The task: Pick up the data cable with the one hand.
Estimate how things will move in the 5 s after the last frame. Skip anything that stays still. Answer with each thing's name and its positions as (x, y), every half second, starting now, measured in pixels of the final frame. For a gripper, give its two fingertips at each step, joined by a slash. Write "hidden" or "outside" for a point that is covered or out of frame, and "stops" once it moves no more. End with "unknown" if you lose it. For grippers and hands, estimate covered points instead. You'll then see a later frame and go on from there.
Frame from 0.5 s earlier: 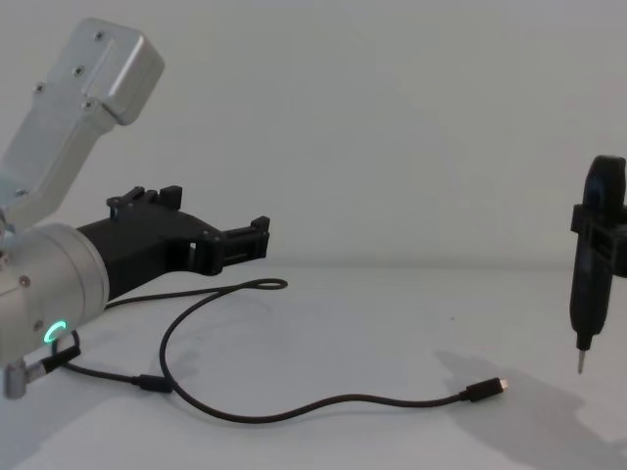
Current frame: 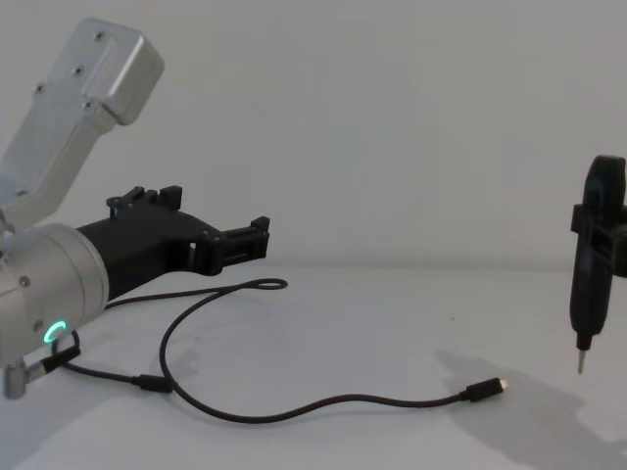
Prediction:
left gripper: (263, 227)/(173, 196) (278, 231)/(190, 198) (293, 234)/(206, 200) (321, 253)/(242, 214) (334, 287)/(274, 236) (336, 322)/(296, 263) (344, 356)/(313, 296) (344, 382)/(315, 324) (339, 401)/(310, 345) (344, 408)/(312, 352) (349, 414)/(316, 359)

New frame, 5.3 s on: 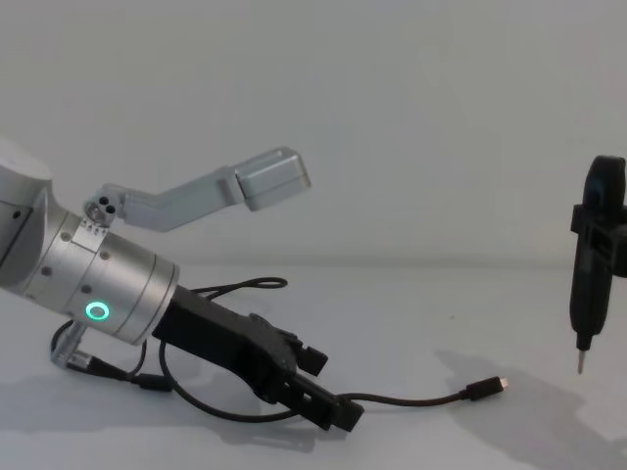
black data cable: (245, 355) (245, 355) (242, 353) (237, 350) (237, 342) (238, 327) (238, 321) stops
black voltage tester pen: (596, 255) (596, 255) (596, 255) (596, 252) (590, 224) (577, 167) (562, 153) (553, 164) (547, 167) (543, 170) (542, 174)
left gripper: (353, 417)/(318, 363) (350, 413)/(323, 371) (343, 404)/(327, 379) (335, 393)/(329, 383) (334, 377)/(328, 367) (334, 344)/(328, 335) (333, 333)/(327, 323) (332, 329)/(326, 320) stops
right gripper: (596, 229)/(578, 217) (596, 229)/(578, 217) (596, 229)/(578, 217) (596, 227)/(578, 215) (590, 199)/(574, 187) (577, 141)/(563, 129) (564, 124)/(551, 114) (555, 135)/(542, 125) (550, 138)/(538, 129) (546, 141)/(534, 133) (544, 145)/(531, 136)

